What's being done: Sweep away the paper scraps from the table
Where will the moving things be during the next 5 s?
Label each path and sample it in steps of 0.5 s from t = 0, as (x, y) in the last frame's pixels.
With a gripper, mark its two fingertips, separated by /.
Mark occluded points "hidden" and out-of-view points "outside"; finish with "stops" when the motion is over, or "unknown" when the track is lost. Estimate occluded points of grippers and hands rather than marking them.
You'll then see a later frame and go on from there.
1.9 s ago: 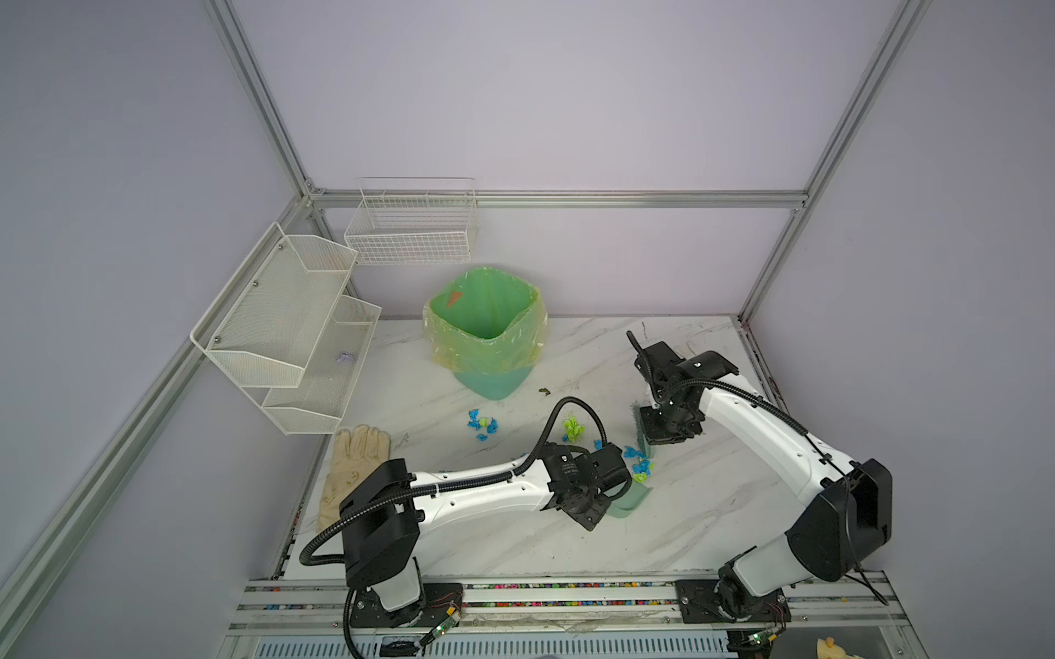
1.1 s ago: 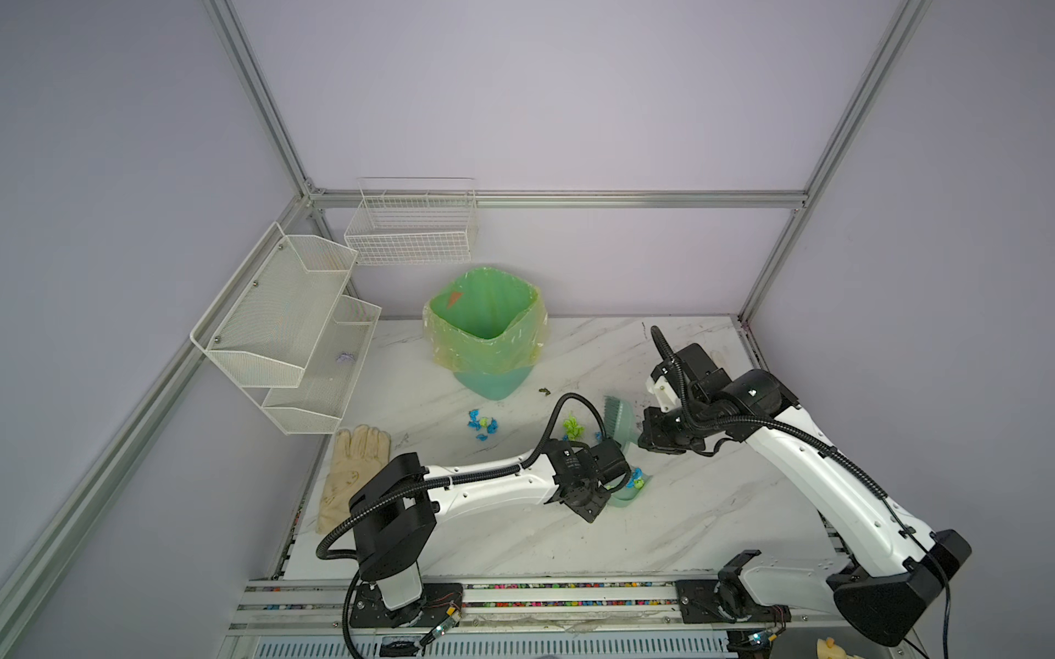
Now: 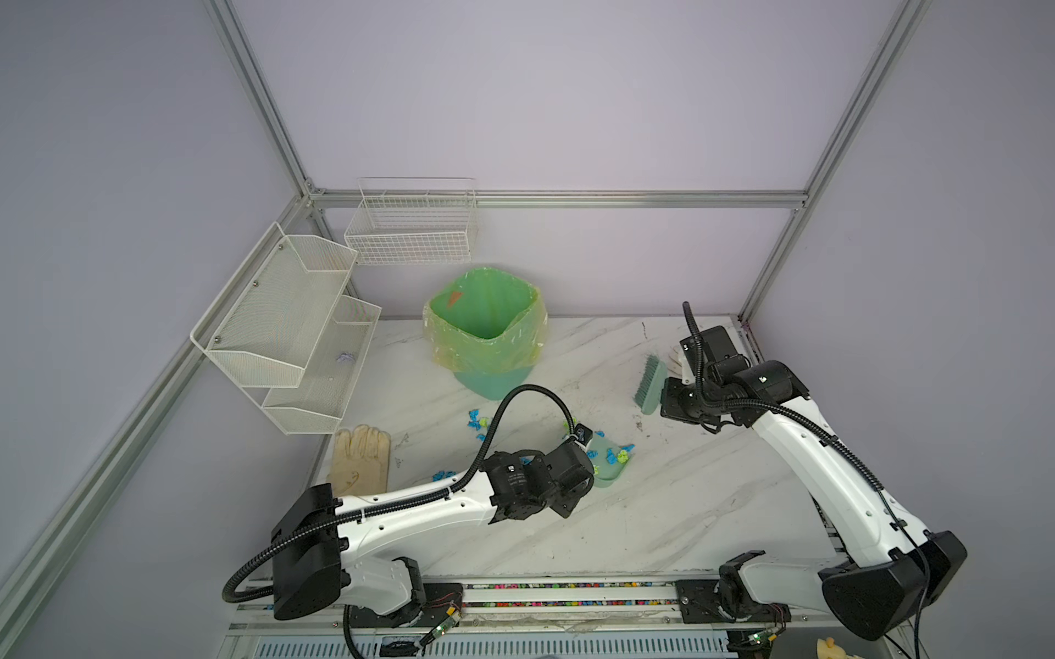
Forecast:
blue and lime paper scrap clump: (613, 455) (617, 470) (618, 470) (615, 472) (605, 488) hidden (607, 484) (610, 488) (610, 489) (607, 493) hidden
blue paper scrap: (628, 446) (655, 446) stops
robot's left gripper: (567, 479)/(568, 479) (570, 496)/(571, 496) (566, 503)/(574, 509) (568, 510)/(569, 510) (564, 512)/(565, 513) (572, 495)/(573, 495) (573, 489)/(573, 490) (575, 498)/(576, 498) (571, 500)/(580, 505) (569, 504)/(577, 508) (568, 510)/(576, 514)

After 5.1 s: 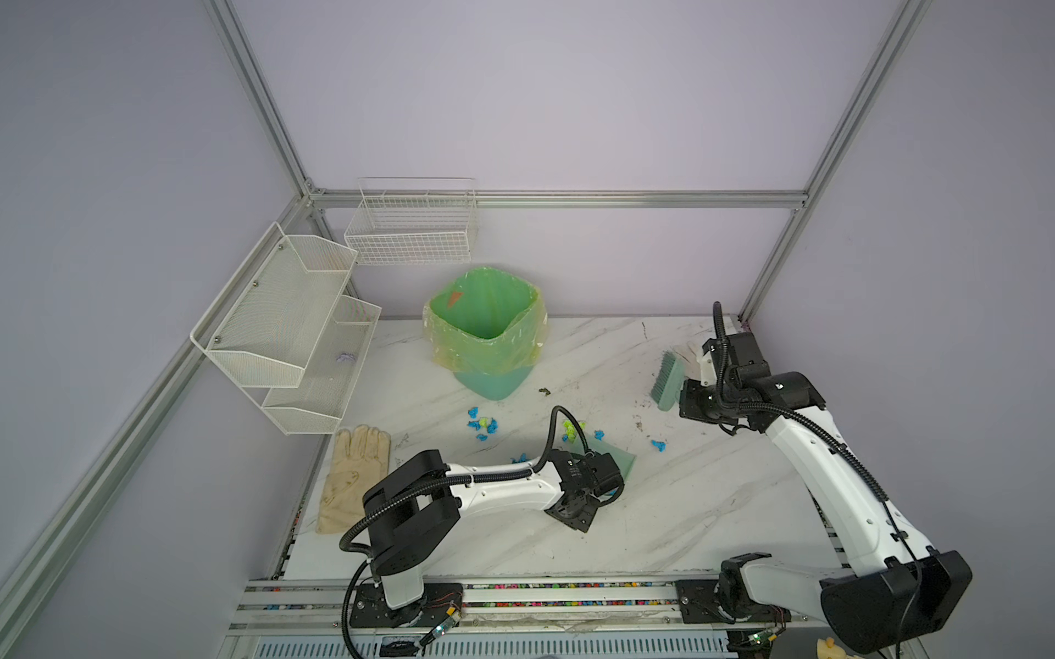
green dustpan: (602, 468) (601, 467) (600, 466) (599, 461) (597, 436) (584, 387) (571, 337) (548, 290) (512, 272) (498, 273) (497, 273)
green hand brush: (673, 384) (673, 384) (673, 384) (675, 382) (681, 375) (684, 372) (686, 369) (687, 367) stops
blue and lime paper scrap clump: hidden hidden hidden hidden (602, 457) (589, 403) (576, 349) (552, 302) (513, 290) (498, 292) (493, 292)
robot's left gripper: (568, 511)/(576, 516) (567, 515)/(573, 518) (569, 517)/(569, 518) (570, 514)/(570, 514) (574, 496)/(575, 496) (580, 463)/(581, 463) (582, 405)/(583, 405) (567, 340)/(567, 339) (531, 309)/(531, 308) (523, 310)/(522, 309) (520, 306)/(519, 306)
robot's right gripper: (683, 405)/(686, 405) (683, 404)/(687, 405) (683, 404)/(687, 405) (684, 404)/(687, 405) (692, 394)/(695, 395) (696, 392)/(699, 393) stops

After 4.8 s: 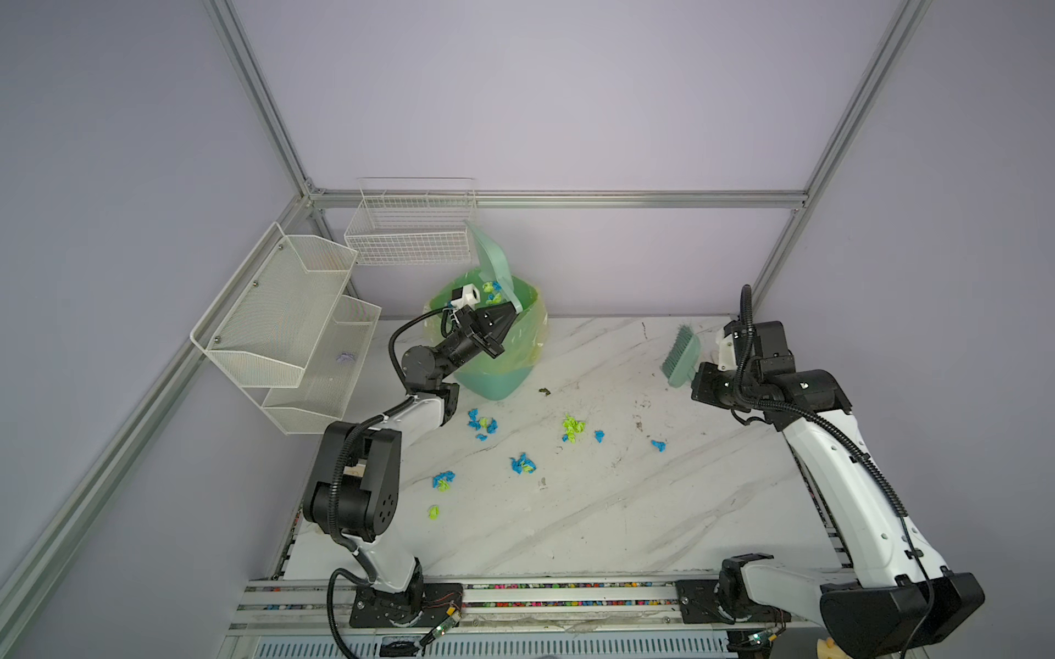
green dustpan: (495, 273) (499, 273) (507, 284) (517, 302) (529, 325) (552, 389) (542, 437) (554, 468) (567, 491) (566, 494) (565, 481)
green hand brush: (686, 361) (686, 361) (682, 363) (686, 371) (694, 382) (697, 410) (691, 428) (669, 431) (646, 431) (627, 429) (606, 434)
blue paper scrap: (658, 445) (658, 445) (658, 445) (658, 445) (658, 445) (658, 445) (658, 445) (647, 445) (633, 445) (617, 448) (589, 461)
robot's left gripper: (520, 306)/(519, 305) (523, 311)/(523, 310) (530, 324)/(530, 323) (525, 332)/(525, 332) (533, 387)/(534, 387) (536, 449)/(537, 449) (520, 496)/(521, 496) (531, 517)/(532, 517) (532, 541)/(533, 541) (527, 538)/(528, 538) (532, 517)/(532, 518)
robot's right gripper: (694, 384)/(698, 385) (693, 385)/(697, 386) (690, 385)/(694, 387) (690, 387)/(694, 389) (701, 402)/(705, 403) (705, 425)/(709, 426) (701, 440)/(704, 441) (667, 442)/(670, 442) (655, 446)/(658, 446) (638, 442)/(642, 442) (617, 450)/(621, 449)

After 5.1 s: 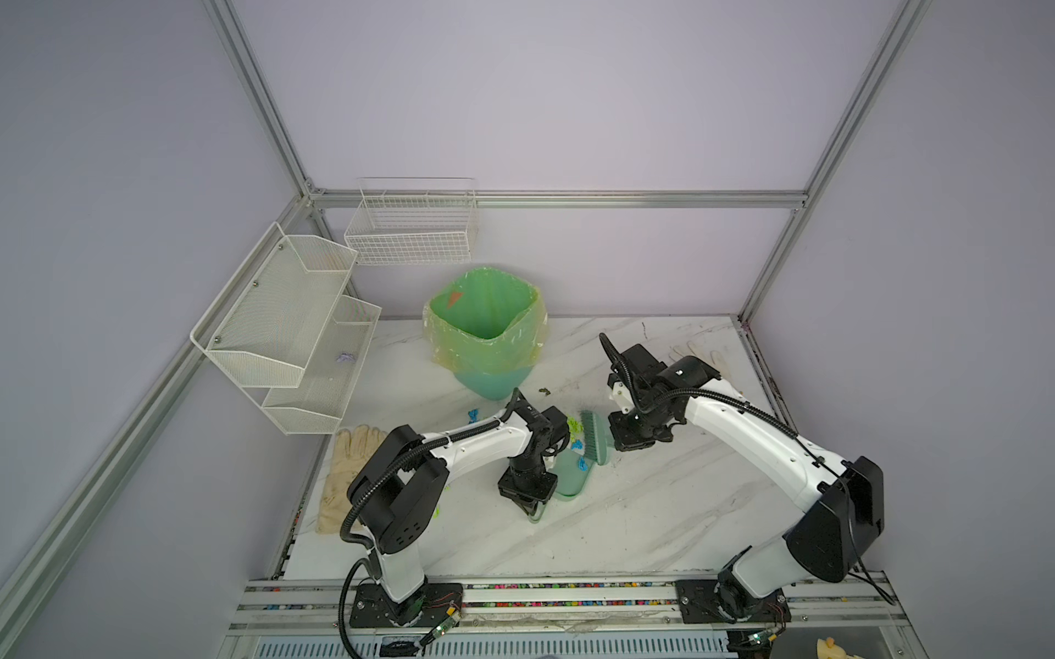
green dustpan: (565, 478) (564, 473) (560, 468) (559, 465) (559, 461) (562, 456) (571, 444) (574, 408) (574, 364) (573, 342) (565, 312)
green hand brush: (602, 435) (598, 400) (585, 393) (577, 414) (583, 420) (607, 403) (628, 391) (630, 387) stops
blue paper scrap: (584, 465) (574, 463) (571, 458) (570, 462) (569, 470) (570, 467) (577, 458) (579, 423) (582, 379) (584, 357) (579, 325)
small blue paper scrap: (579, 445) (577, 443) (577, 444) (575, 453) (573, 463) (575, 460) (583, 449) (586, 414) (588, 369) (590, 347) (584, 314)
lime paper scrap clump: (572, 428) (572, 428) (571, 430) (563, 441) (553, 453) (558, 449) (568, 436) (572, 404) (575, 369) (575, 348) (566, 318)
robot's left gripper: (531, 515)/(532, 515) (530, 509)/(531, 509) (527, 505)/(528, 505) (527, 499)/(528, 500) (528, 497)/(529, 498) (530, 491)/(531, 491) (538, 479)/(539, 480) (544, 445)/(545, 446) (544, 414)/(545, 415) (552, 387)/(553, 388) (553, 364)/(554, 364)
robot's right gripper: (617, 447)/(620, 447) (612, 416)/(616, 415) (600, 404)/(603, 403) (589, 437)/(593, 436) (600, 438)/(604, 438) (629, 417)/(633, 417) (641, 412)/(644, 412) stops

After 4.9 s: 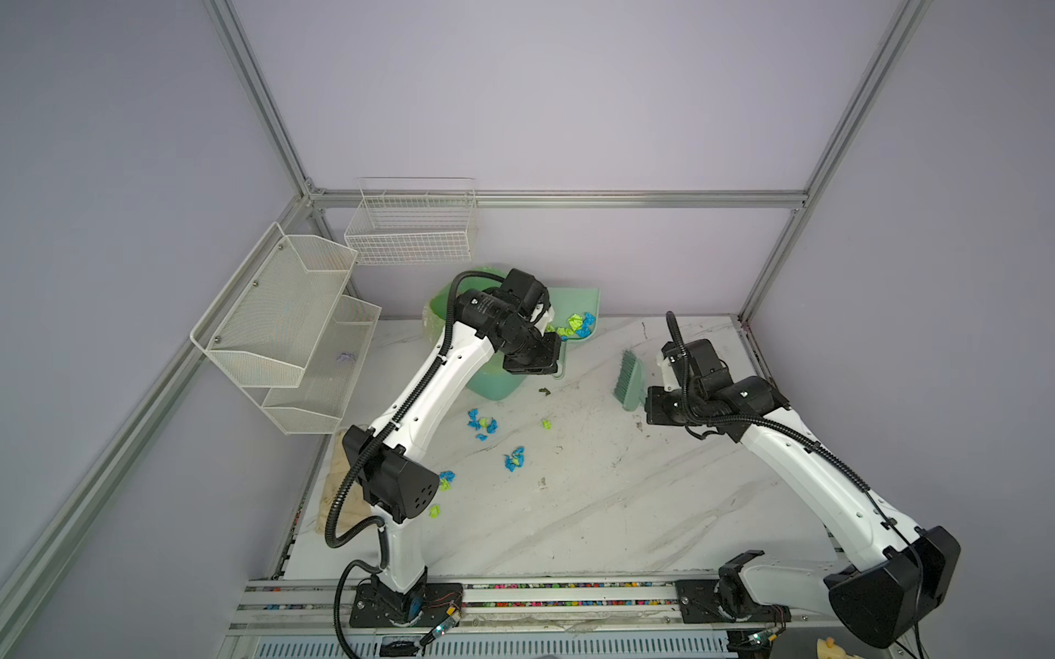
green dustpan: (570, 318) (542, 287) (521, 273) (513, 283) (509, 292) (505, 284) (497, 277) (495, 278) (501, 283) (508, 291) (494, 332)
green hand brush: (636, 386) (635, 383) (634, 382) (633, 382) (633, 382) (631, 375) (629, 367) (627, 364) (625, 365) (620, 368) (601, 379)
blue paper scrap: (584, 331) (559, 299) (537, 285) (521, 297) (513, 307) (505, 307) (499, 303) hidden hidden hidden hidden
small blue paper scrap: (588, 320) (564, 291) (542, 278) (523, 290) (514, 302) (506, 304) (501, 301) hidden hidden hidden hidden
lime paper scrap clump: (572, 323) (543, 299) (521, 289) (510, 299) (504, 308) (495, 303) hidden hidden hidden hidden hidden
robot's left gripper: (555, 369)/(556, 369) (545, 340)/(546, 339) (533, 329)/(533, 328) (527, 329)/(528, 328) (531, 330)/(531, 329) (527, 322)/(527, 321) (517, 315)/(517, 314) (518, 315)/(517, 314) (524, 321)/(524, 321) (530, 333)/(530, 333) (507, 391)/(508, 391)
robot's right gripper: (648, 407)/(651, 407) (648, 407)/(651, 407) (647, 405)/(650, 405) (646, 405)/(650, 405) (645, 405)/(648, 405) (643, 399)/(646, 399) (642, 391)/(645, 391) (641, 386)/(644, 387) (639, 387)/(642, 387) (635, 391)/(638, 391) (620, 402)/(623, 402)

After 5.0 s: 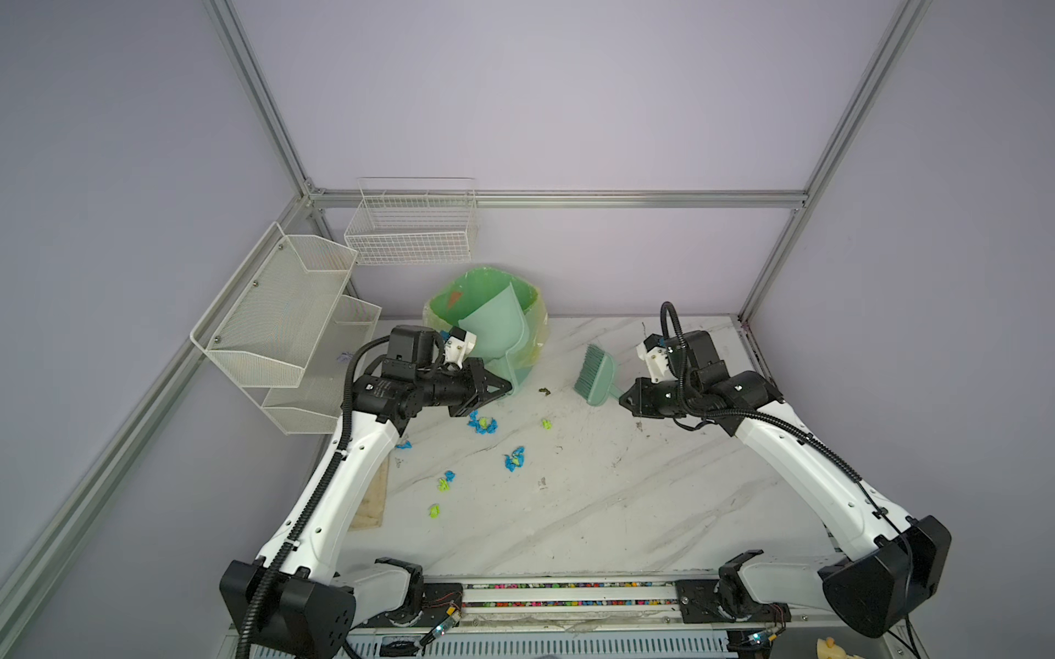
green dustpan: (496, 329) (470, 366) (458, 381) (449, 393) (441, 399) (437, 400) (440, 400) (456, 405) (487, 420) (516, 435) (530, 449)
green hand brush: (602, 379) (587, 386) (571, 396) (547, 411) (519, 430) (503, 439) (520, 440) (552, 425) (565, 399) (579, 376) (595, 368)
blue paper scrap clump: (514, 458) (514, 458) (514, 458) (514, 458) (514, 458) (515, 459) (527, 457) (553, 451) (565, 444) (575, 438) (575, 438)
small lime paper scrap: (546, 423) (546, 423) (546, 423) hidden (546, 423) (546, 423) (546, 423) hidden hidden (574, 414) (574, 414)
robot's left gripper: (510, 387)/(510, 386) (478, 429)/(479, 428) (461, 442)/(462, 441) (454, 451)/(455, 450) (446, 458)/(447, 458) (443, 458)/(444, 458) (445, 458)/(446, 458) (459, 463)/(460, 462) (479, 475)/(480, 475) (508, 491)/(509, 491) (521, 501)/(522, 502)
robot's right gripper: (621, 401)/(624, 401) (610, 407)/(613, 408) (598, 417)/(600, 417) (571, 430)/(574, 430) (544, 450)/(546, 451) (524, 454)/(526, 455) (538, 462)/(541, 463) (591, 440)/(594, 441) (585, 414)/(588, 414) (595, 386)/(597, 387) (629, 365)/(633, 364)

